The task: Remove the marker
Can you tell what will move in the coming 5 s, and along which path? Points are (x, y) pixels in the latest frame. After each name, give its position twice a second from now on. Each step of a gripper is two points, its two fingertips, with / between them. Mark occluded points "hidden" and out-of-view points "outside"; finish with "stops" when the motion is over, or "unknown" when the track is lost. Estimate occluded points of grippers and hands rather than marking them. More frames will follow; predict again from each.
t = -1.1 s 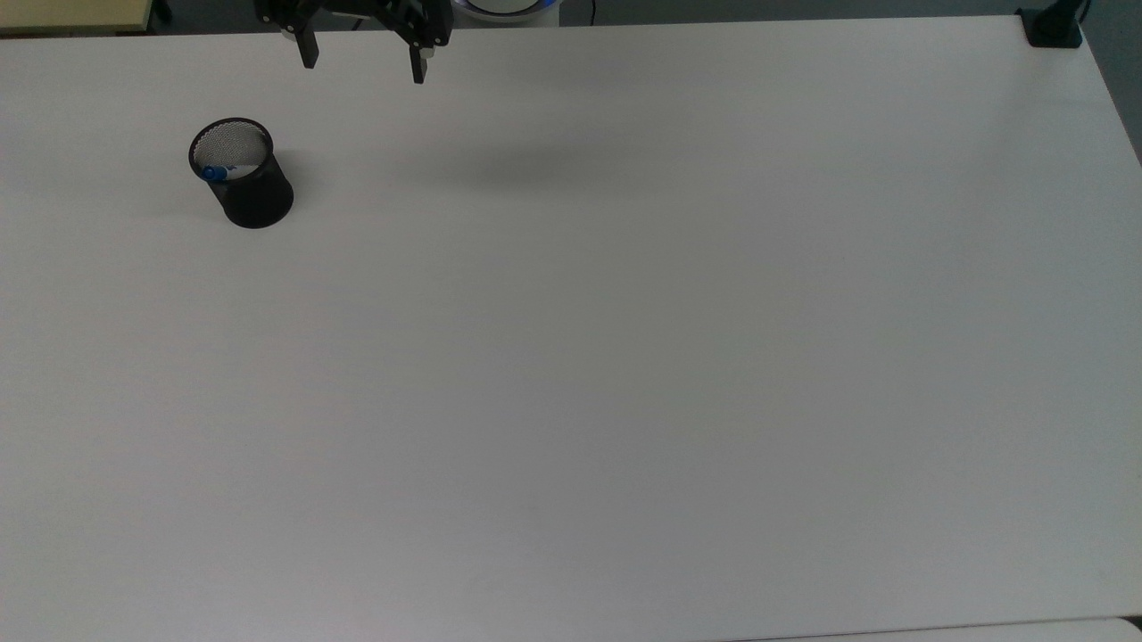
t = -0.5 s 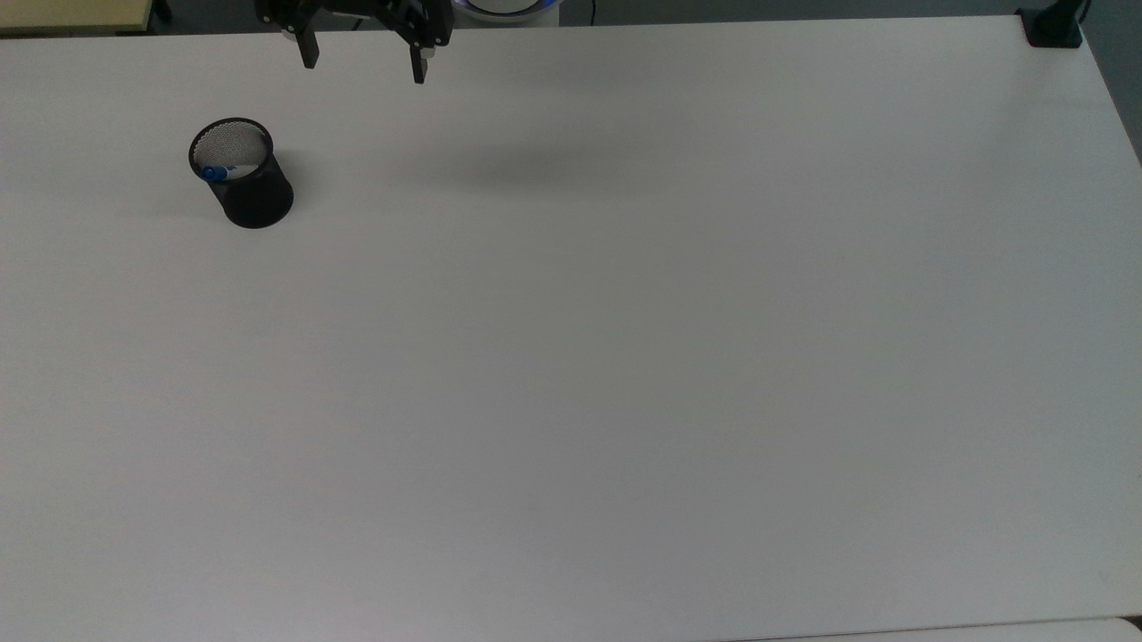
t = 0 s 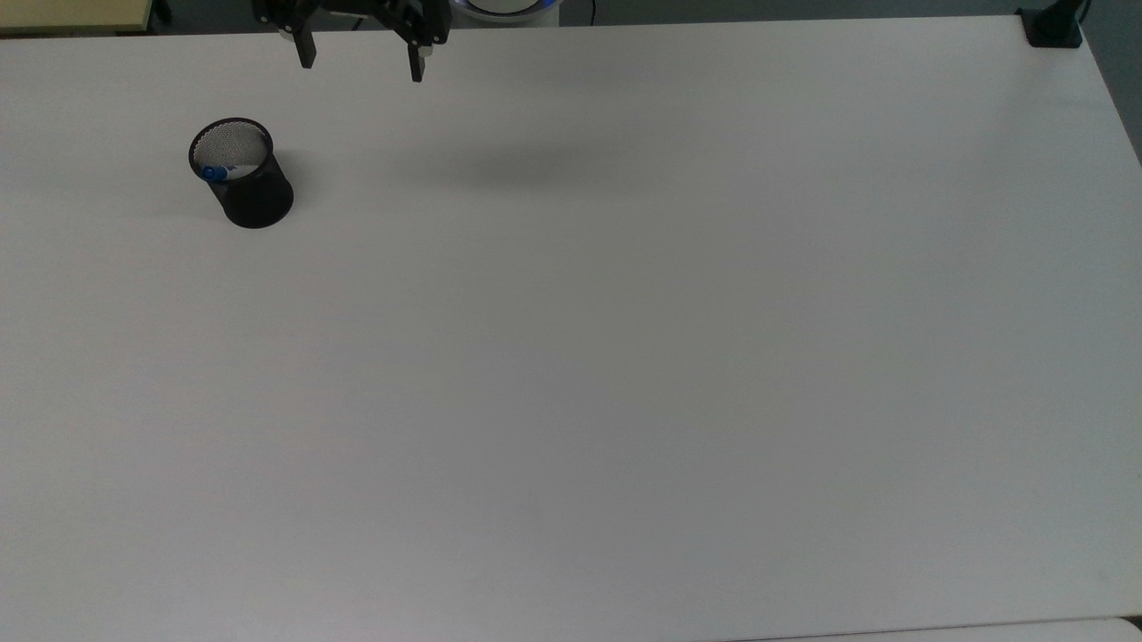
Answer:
white marker with blue cap: (241, 173) (241, 173) (241, 173) (241, 173) (241, 173) (232, 176) (215, 151) (250, 95) (386, 115) (501, 208) (521, 248)
black mesh pen cup: (241, 173) (241, 173) (241, 173) (241, 173) (241, 173) (224, 173) (214, 173) stops
gripper: (315, 65)/(415, 78) (230, 54)/(334, 56) (168, 89)/(267, 96) (156, 141)/(246, 151) (175, 170)/(231, 175) (195, 177)/(220, 179) (181, 159)/(198, 161) (161, 59)/(181, 61) (365, 108)/(384, 108) (481, 224)/(497, 224) (500, 277)/(515, 277)

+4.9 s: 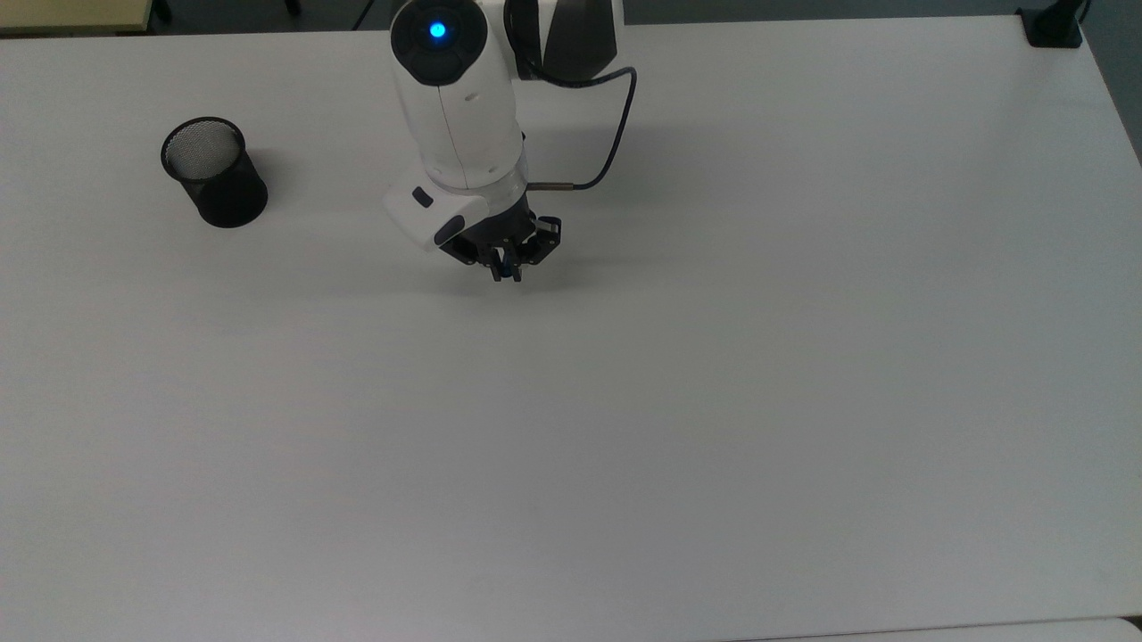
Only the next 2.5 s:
gripper: (500, 273)/(515, 273) (480, 279)/(534, 282) (442, 228)/(525, 234) (375, 92)/(468, 101) (298, 4)/(396, 21) (303, 19)/(401, 38)

